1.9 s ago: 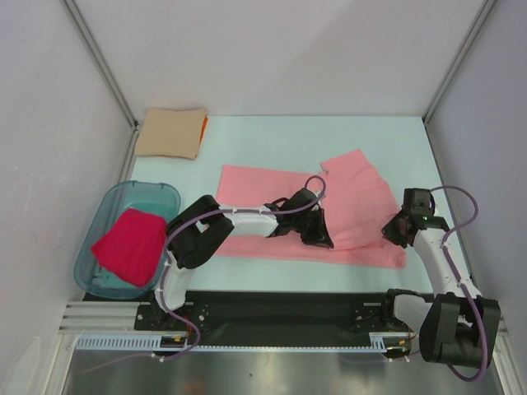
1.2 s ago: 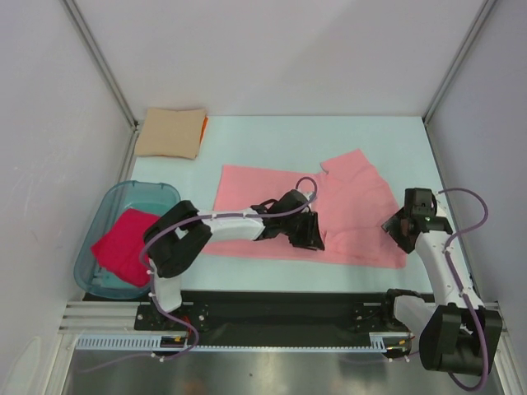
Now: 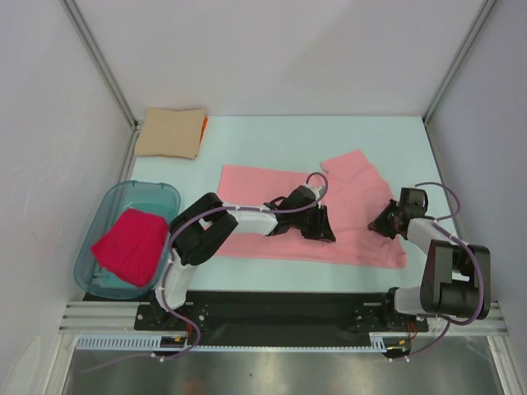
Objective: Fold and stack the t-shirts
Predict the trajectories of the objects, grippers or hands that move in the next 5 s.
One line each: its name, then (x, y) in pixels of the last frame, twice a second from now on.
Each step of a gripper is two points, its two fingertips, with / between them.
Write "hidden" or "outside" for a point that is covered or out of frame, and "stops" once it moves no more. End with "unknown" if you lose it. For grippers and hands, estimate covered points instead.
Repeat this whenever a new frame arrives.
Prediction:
robot's left gripper: (330, 239)/(335, 239) (319, 227)/(327, 227) (251, 166)/(261, 164) (222, 167)/(230, 164) (217, 172)/(226, 169) (217, 168)/(225, 165) (222, 166)/(229, 163) (227, 165)/(227, 165) (225, 164)/(225, 164) (219, 161)/(219, 161) (219, 161)/(219, 161)
robot's right gripper: (370, 225)/(371, 226) (369, 211)/(377, 218) (368, 154)/(384, 163) (363, 155)/(377, 159) (365, 164)/(375, 167) (366, 166)/(371, 167) (366, 166)/(368, 167) (367, 166)/(367, 166) (375, 161)/(375, 161) (379, 165)/(379, 165) (373, 162)/(377, 164)

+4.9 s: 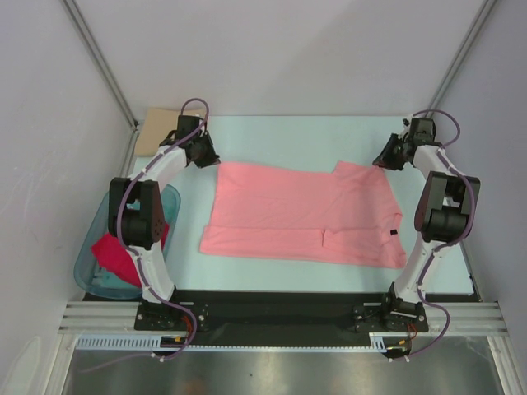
robot's right gripper: (375, 163)/(377, 164) (380, 157)/(392, 166) (373, 166)/(382, 170) (375, 163)/(375, 163) (376, 145)/(376, 145) (382, 156)/(396, 164) (379, 169)/(387, 178) (382, 171)/(386, 177) (381, 170)/(381, 170) (381, 158)/(381, 158) (382, 135)/(382, 135)

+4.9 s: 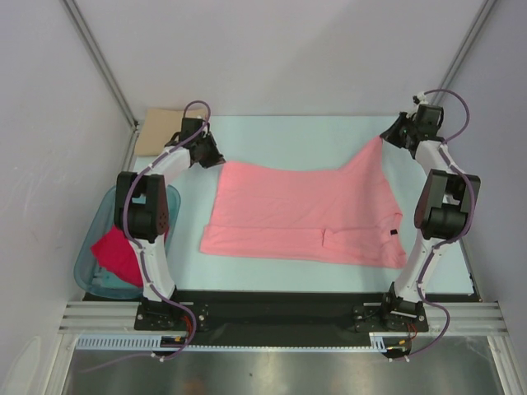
pink t-shirt: (307, 213) (307, 213) (305, 215) (305, 219) (304, 223) (304, 225) (304, 228) stops
robot's left gripper: (224, 161)/(224, 161) (221, 160)/(221, 160) (216, 163)/(216, 163) (215, 175)/(215, 175) (212, 179)/(212, 179) (211, 188)/(211, 188) (211, 192)/(211, 192) (211, 196)/(211, 196) (209, 199)/(209, 199) (208, 205)/(208, 205) (203, 216)/(209, 212)
robot's right gripper: (383, 136)/(383, 136) (383, 137)/(383, 137) (385, 153)/(385, 153) (391, 165)/(391, 165) (394, 180)/(394, 180) (396, 191)/(396, 191) (393, 206)/(393, 206) (393, 210)/(393, 210) (395, 218)/(395, 218) (397, 220)/(397, 220) (397, 223)/(407, 232)

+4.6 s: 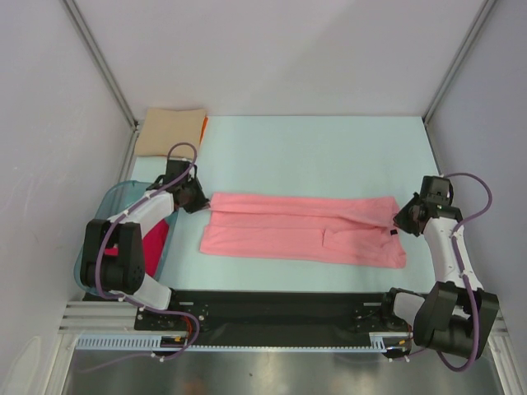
robot's left gripper: (208, 205)/(208, 205) (197, 215)/(207, 209) (231, 203)/(239, 200) (232, 209)/(239, 206) (230, 213)/(237, 210) (233, 212)/(241, 209) (324, 195)/(324, 195) (332, 206)/(340, 207) (346, 206)/(356, 210) (352, 212)/(352, 212) (343, 208)/(343, 208)
robot's right gripper: (397, 224)/(397, 224) (395, 213)/(409, 227) (330, 192)/(345, 198) (325, 204)/(336, 207) (327, 218)/(338, 222) (346, 208)/(360, 214) (360, 204)/(372, 211) (361, 209)/(375, 217) (370, 204)/(383, 214) (375, 207)/(388, 218) (375, 219)/(389, 230)

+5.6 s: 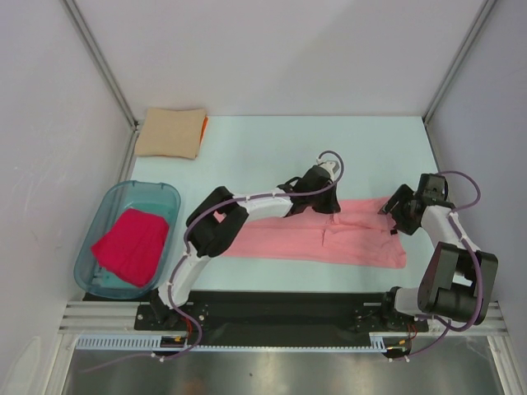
robot's left gripper: (339, 210)/(339, 210) (340, 212)/(340, 212) (340, 213)/(340, 213) (334, 211)/(334, 211) (338, 207)/(338, 207) (340, 206)/(340, 206) (310, 208)/(328, 210) (321, 215)/(336, 219) (330, 216)/(339, 219) (336, 221)/(337, 221) (334, 224)/(337, 224)
robot's right gripper: (380, 212)/(395, 226) (377, 211)/(389, 221) (372, 209)/(379, 215) (382, 209)/(382, 209) (380, 218)/(380, 218) (388, 204)/(388, 204) (383, 203)/(398, 215) (379, 216)/(389, 223) (378, 223)/(385, 228) (382, 230)/(382, 230) (387, 229)/(391, 231)

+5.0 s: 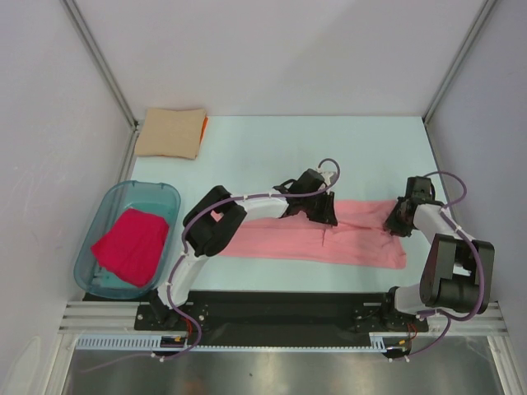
robot's left gripper: (334, 224)/(337, 224) (327, 211)/(338, 213) (331, 214)/(341, 215) (341, 218)/(347, 218) (342, 230)/(346, 230) (339, 213)/(349, 215) (334, 217)/(344, 218) (340, 217)/(341, 217) (339, 224)/(339, 224) (335, 234)/(339, 235) (343, 231)/(350, 234)
robot's right gripper: (387, 229)/(391, 231) (393, 195)/(406, 204) (380, 207)/(391, 216) (375, 210)/(384, 217) (379, 216)/(387, 223) (379, 216)/(392, 227) (377, 210)/(388, 220) (381, 211)/(381, 212) (385, 220)/(385, 220) (384, 232)/(387, 235) (384, 217)/(391, 224)

